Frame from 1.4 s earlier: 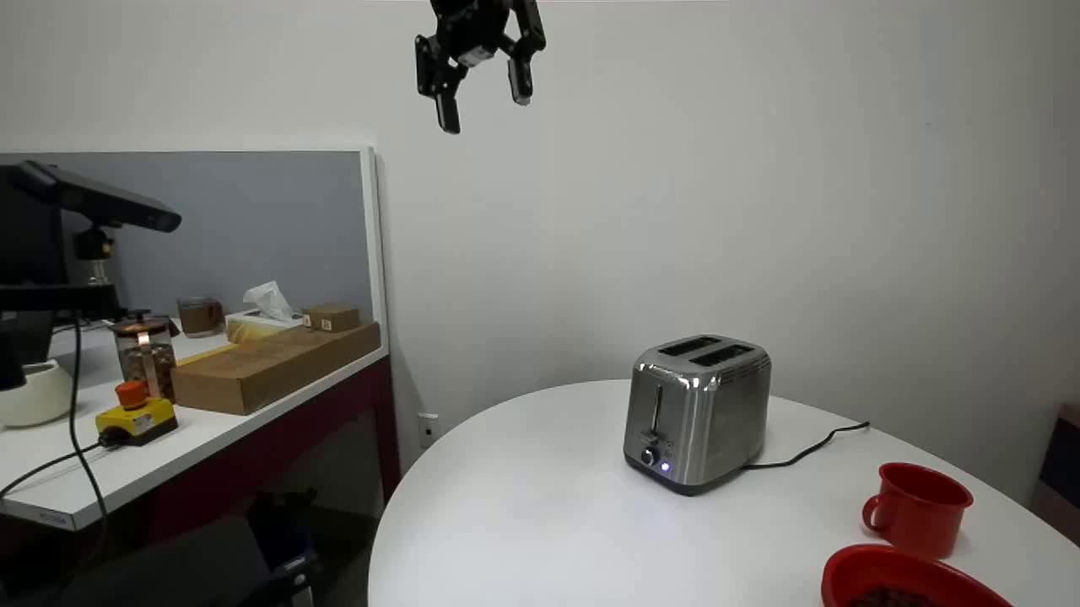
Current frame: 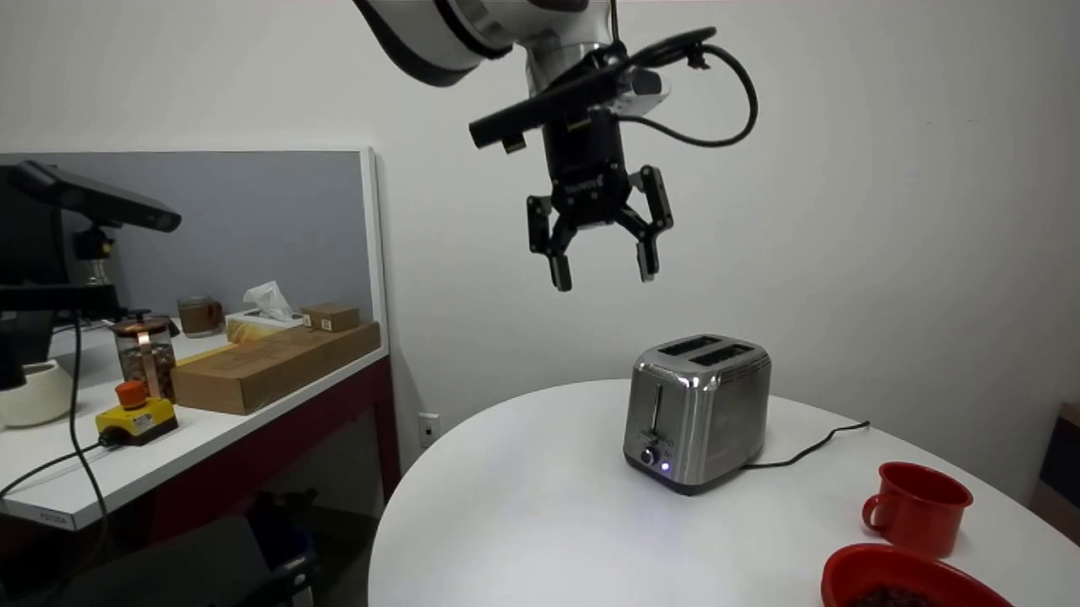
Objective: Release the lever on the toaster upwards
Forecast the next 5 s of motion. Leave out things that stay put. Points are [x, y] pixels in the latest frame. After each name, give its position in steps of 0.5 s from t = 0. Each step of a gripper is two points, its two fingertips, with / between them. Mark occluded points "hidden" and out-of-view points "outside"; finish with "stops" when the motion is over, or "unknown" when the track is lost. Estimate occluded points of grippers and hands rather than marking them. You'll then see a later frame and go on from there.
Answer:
gripper: [647, 279]/[570, 289] [695, 373]/[623, 377] [711, 423]/[643, 424] [704, 448]/[642, 444] [711, 455]/[654, 449] [712, 487]/[655, 478] [711, 501]/[656, 490] [713, 487]/[659, 473] [721, 483]/[666, 471] [649, 546]/[595, 521] [572, 533]/[520, 499]

